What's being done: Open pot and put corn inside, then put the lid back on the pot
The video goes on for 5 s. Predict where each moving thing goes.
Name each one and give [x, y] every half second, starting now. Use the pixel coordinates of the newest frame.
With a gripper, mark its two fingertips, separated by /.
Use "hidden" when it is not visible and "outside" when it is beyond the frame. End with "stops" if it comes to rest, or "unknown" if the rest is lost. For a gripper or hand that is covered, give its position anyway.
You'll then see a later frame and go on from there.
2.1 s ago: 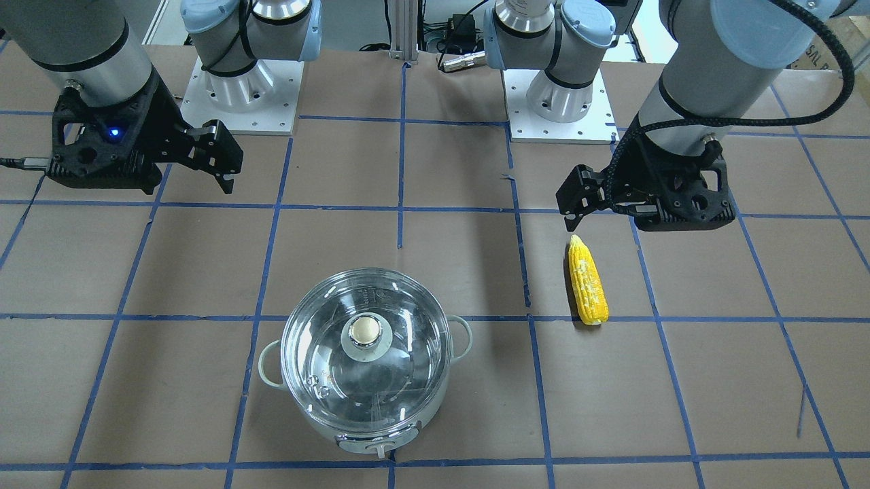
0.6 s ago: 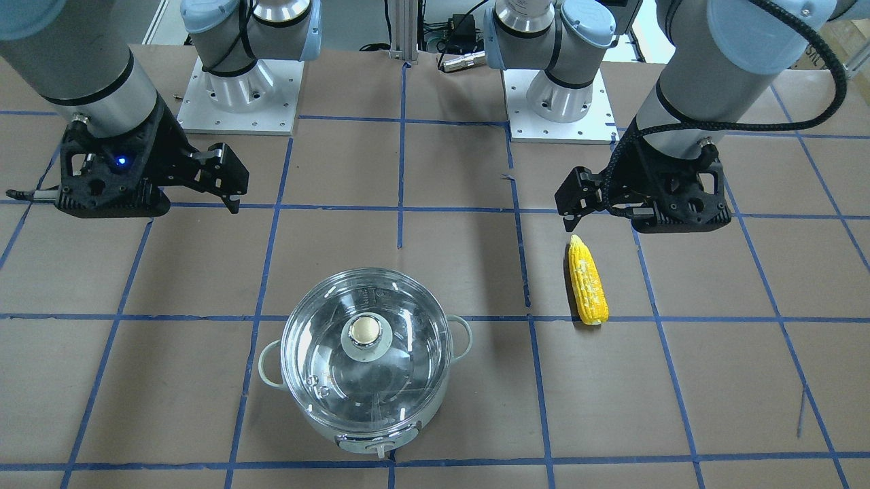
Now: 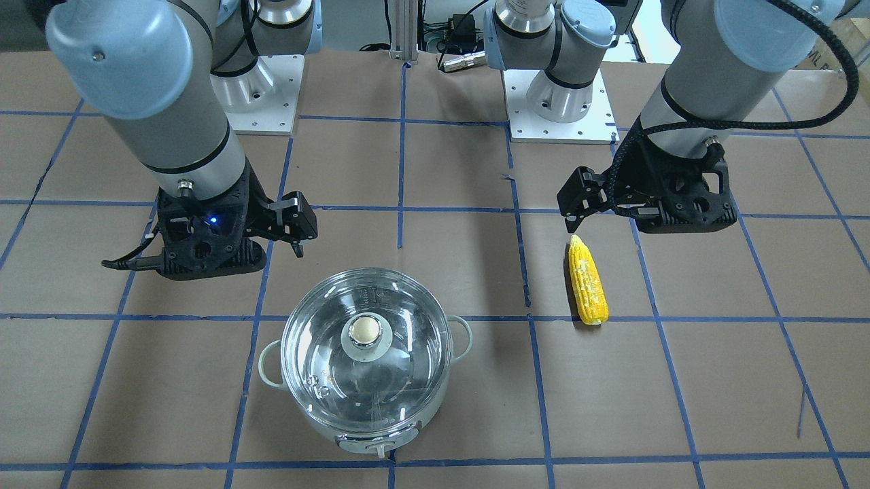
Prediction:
glass pot lid: [366, 348] [366, 348] [366, 348] [366, 348] [366, 348] [366, 348] [366, 348] [366, 348] [352, 341] [331, 329] [283, 302]
robot's right gripper: [297, 251]/[226, 259] [330, 270]/[262, 285] [358, 280]/[294, 297] [367, 294]/[303, 298] [390, 320]/[327, 318] [397, 330]/[335, 329] [397, 331]/[336, 331] [386, 334]/[350, 335] [383, 334]/[350, 337] [370, 323]/[334, 327] [310, 284]/[270, 287]

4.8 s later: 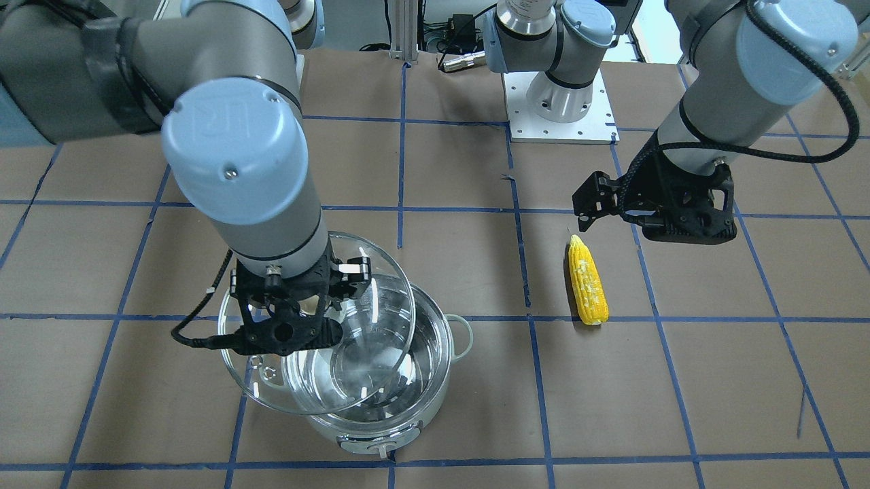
glass pot lid: [317, 322] [249, 276] [220, 246] [213, 227] [214, 211] [214, 196] [219, 183] [224, 177] [225, 178] [229, 188] [234, 202]
yellow corn cob: [587, 281] [587, 281] [587, 281] [587, 281] [587, 281] [587, 281] [597, 280] [591, 268] [558, 244] [516, 255] [470, 275]
robot's left gripper: [643, 232]/[582, 228] [628, 255]/[572, 251] [639, 271]/[589, 270] [628, 284]/[581, 287] [614, 287]/[571, 291] [606, 293]/[575, 296] [606, 295]/[592, 297] [617, 283]/[608, 284] [578, 260]/[569, 262] [503, 247]/[493, 248] [448, 294]/[438, 294]
robot's right gripper: [336, 302]/[297, 305] [254, 247]/[210, 251] [224, 205]/[180, 212] [242, 216]/[202, 223] [226, 192]/[188, 198] [229, 175]/[193, 180] [232, 156]/[195, 162] [241, 150]/[204, 158] [240, 151]/[203, 159] [245, 161]/[208, 169] [251, 182]/[216, 189]

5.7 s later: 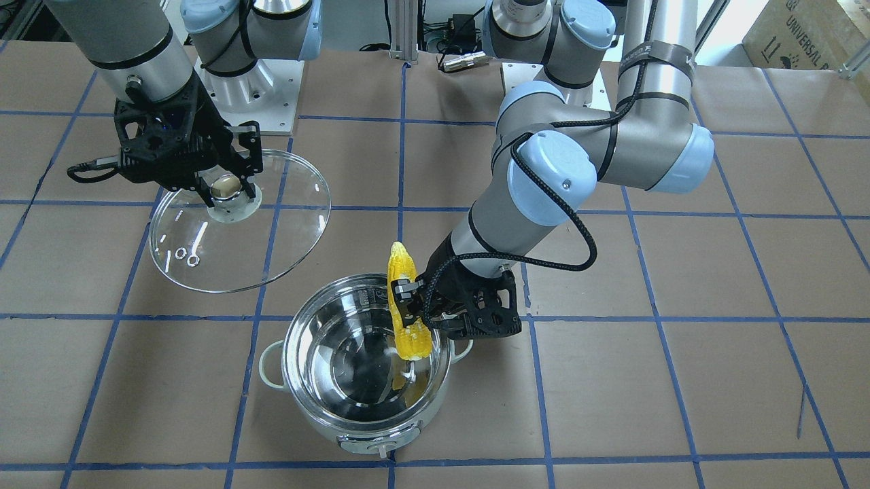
glass pot lid: [241, 220] [238, 216] [236, 211] [237, 212] [255, 236] [300, 282] [334, 317] [344, 327] [354, 337] [363, 335] [371, 333]
yellow corn cob: [408, 303] [401, 322] [394, 340] [389, 356] stops
robot's left gripper: [416, 323]/[407, 323] [428, 327]/[391, 330] [469, 334]/[415, 335] [571, 326]/[515, 325] [645, 258]/[585, 257] [653, 228]/[591, 227] [658, 209]/[595, 211] [646, 201]/[586, 206] [638, 204]/[579, 210] [618, 207]/[558, 211] [616, 208]/[556, 212]
robot's right gripper: [253, 196]/[218, 203] [250, 189]/[213, 197] [249, 181]/[213, 188] [249, 185]/[213, 193] [269, 211]/[233, 219] [313, 255]/[277, 263] [355, 298]/[321, 306] [363, 311]/[330, 318] [370, 316]/[337, 322] [383, 315]/[350, 321] [384, 318]/[351, 324]

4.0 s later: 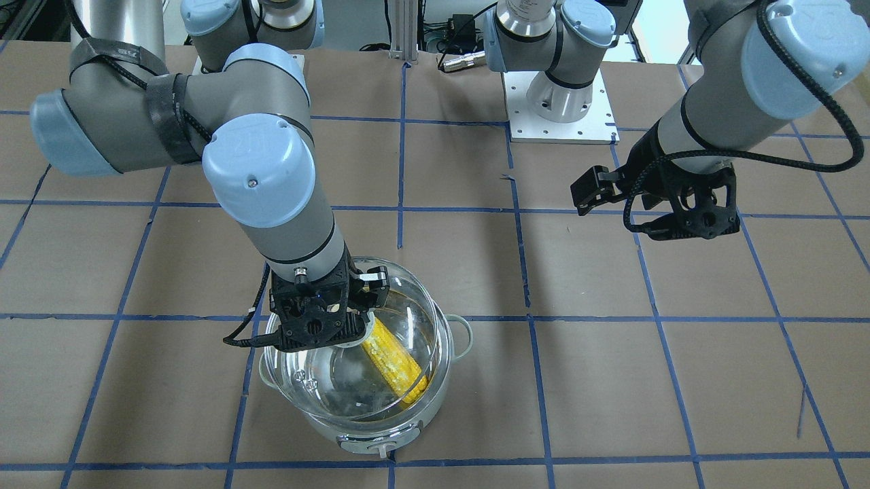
glass pot lid: [353, 337] [362, 335] [371, 333] [371, 338] [371, 342] [365, 347] stops
robot's left gripper: [639, 204]/[580, 210] [619, 207]/[559, 211] [616, 208]/[556, 212] [617, 210]/[557, 214] [624, 225]/[562, 229] [633, 240]/[570, 245] [635, 242]/[572, 247] [635, 242]/[572, 247] [635, 242]/[572, 247] [635, 240]/[572, 245] [636, 235]/[573, 239]
robot's right gripper: [369, 316]/[336, 323] [383, 315]/[350, 321] [384, 318]/[351, 324] [384, 321]/[351, 327] [385, 329]/[352, 335] [381, 329]/[349, 336] [378, 329]/[345, 338] [391, 323]/[331, 337] [361, 321]/[296, 335] [284, 280]/[212, 296] [271, 204]/[204, 218]

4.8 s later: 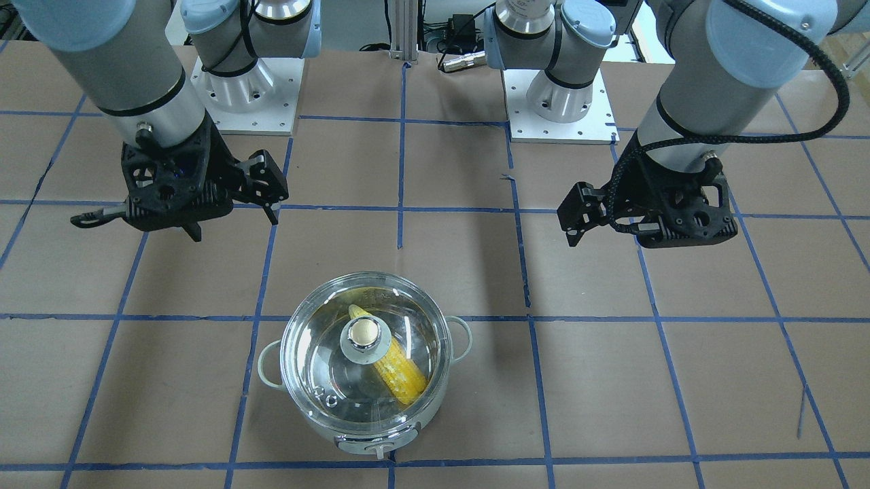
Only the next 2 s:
robot's right gripper: [275, 224]/[206, 238] [261, 192]/[192, 204] [240, 192]/[170, 202] [237, 198]/[165, 206] [235, 192]/[163, 199]

